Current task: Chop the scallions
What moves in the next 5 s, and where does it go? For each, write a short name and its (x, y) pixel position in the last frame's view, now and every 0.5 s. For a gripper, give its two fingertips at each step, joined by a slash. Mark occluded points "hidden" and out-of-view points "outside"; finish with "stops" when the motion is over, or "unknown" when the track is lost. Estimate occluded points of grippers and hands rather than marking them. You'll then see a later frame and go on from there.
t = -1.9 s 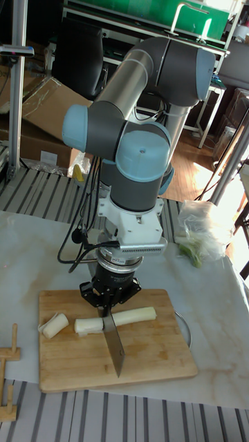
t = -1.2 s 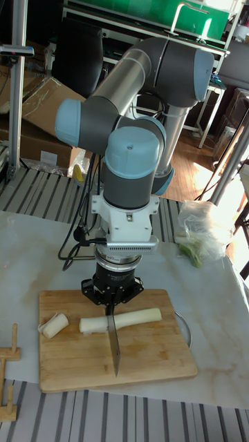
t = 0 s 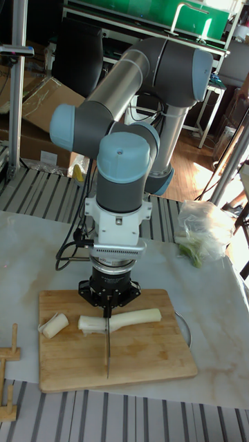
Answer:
steel cleaver: (108, 334) (105, 333) (104, 332) (104, 331) (104, 331) (104, 330) (104, 332) (104, 334) (104, 334) (103, 332) (103, 329)
long scallion stalk: (119, 320) (116, 319) (113, 318) (112, 317) (112, 317) (111, 316) (111, 317) (110, 319) (110, 318) (109, 316) (109, 313)
black robot gripper: (105, 317)/(109, 317) (102, 315)/(106, 316) (100, 314)/(104, 314) (100, 313)/(103, 314) (99, 312)/(103, 313) (99, 312)/(103, 312) (99, 314)/(103, 314) (99, 315)/(103, 316) (99, 316)/(103, 316) (99, 313)/(103, 314) (98, 311)/(102, 311)

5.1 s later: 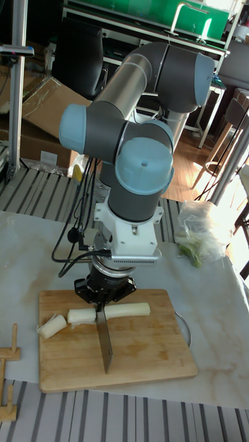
steel cleaver: (103, 329) (103, 334) (104, 337) (104, 339) (105, 341) (107, 342) (108, 344) (109, 347) (111, 345) (113, 341) (116, 337)
long scallion stalk: (109, 313) (109, 315) (110, 317) (110, 319) (111, 320) (112, 322) (113, 324) (114, 326) (115, 324) (117, 322) (119, 319)
black robot gripper: (98, 310)/(102, 311) (99, 316)/(103, 316) (100, 318)/(103, 319) (100, 320)/(104, 321) (101, 322)/(105, 322) (102, 324)/(106, 324) (103, 325)/(107, 326) (105, 327)/(109, 328) (106, 325)/(110, 325) (108, 322)/(112, 322) (110, 318)/(114, 319)

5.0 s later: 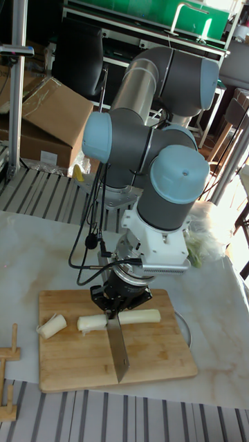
steel cleaver: (116, 337) (113, 339) (110, 339) (108, 337) (107, 336) (105, 336) (105, 339) (104, 342) (102, 343) (105, 345) (110, 346)
long scallion stalk: (119, 319) (116, 319) (114, 319) (112, 317) (111, 316) (110, 317) (110, 317) (110, 318) (111, 319) (114, 320) (118, 322)
black robot gripper: (110, 318)/(114, 319) (107, 320)/(111, 320) (104, 320)/(108, 321) (102, 319)/(106, 319) (101, 318)/(105, 318) (99, 317)/(103, 317) (99, 320)/(103, 320) (99, 323)/(102, 323) (99, 325)/(103, 325) (102, 326)/(106, 326) (106, 326)/(110, 327)

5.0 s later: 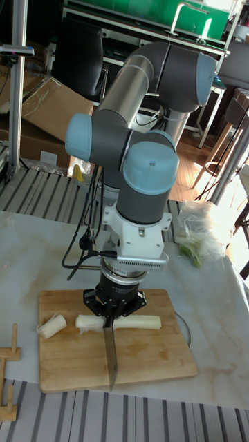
steel cleaver: (110, 346) (108, 343) (107, 341) (109, 345) (111, 349) (112, 348) (112, 345) (115, 339) (117, 334) (114, 331) (112, 328)
long scallion stalk: (118, 322) (116, 320) (114, 319) (115, 321) (117, 323) stops
black robot gripper: (106, 326)/(110, 327) (104, 324)/(108, 324) (103, 322)/(107, 322) (105, 325)/(109, 326) (107, 329)/(111, 330) (108, 329)/(112, 330) (108, 325)/(112, 326) (111, 320)/(115, 321) (112, 314)/(116, 315) (109, 312)/(113, 313) (107, 310)/(111, 311)

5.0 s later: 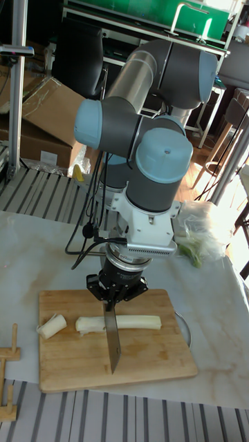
steel cleaver: (112, 328) (111, 332) (111, 334) (111, 335) (109, 332) (108, 330) (106, 325) (104, 320) (104, 321) (105, 320) (105, 324)
long scallion stalk: (118, 323) (118, 323) (118, 323) (118, 323) (117, 322) (115, 322) (114, 320) (112, 317) stops
black robot gripper: (107, 310)/(111, 311) (107, 314)/(111, 315) (107, 316)/(110, 317) (106, 317)/(110, 318) (104, 314)/(108, 315) (103, 312)/(107, 312) (101, 307)/(104, 308) (99, 303)/(103, 304) (99, 304)/(103, 304) (100, 302)/(103, 303) (100, 307)/(103, 308)

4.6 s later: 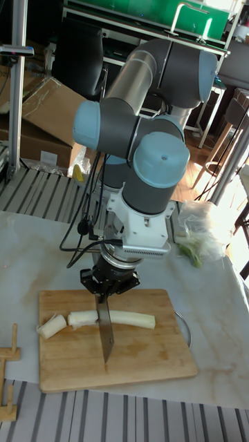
steel cleaver: (105, 319) (105, 326) (104, 332) (106, 336) (108, 340) (107, 342) (109, 344) (110, 347) (111, 349) (113, 350) (114, 349)
long scallion stalk: (112, 318) (112, 319) (113, 320) (113, 320) (114, 320) (114, 320) (115, 320) (115, 320) (116, 320) stops
black robot gripper: (100, 302)/(103, 303) (100, 308)/(103, 309) (100, 314)/(103, 315) (101, 317)/(105, 318) (104, 321)/(108, 321) (103, 323)/(107, 324) (104, 325)/(108, 326) (105, 328)/(109, 329) (106, 330)/(110, 330) (108, 330)/(112, 331) (109, 329)/(113, 330)

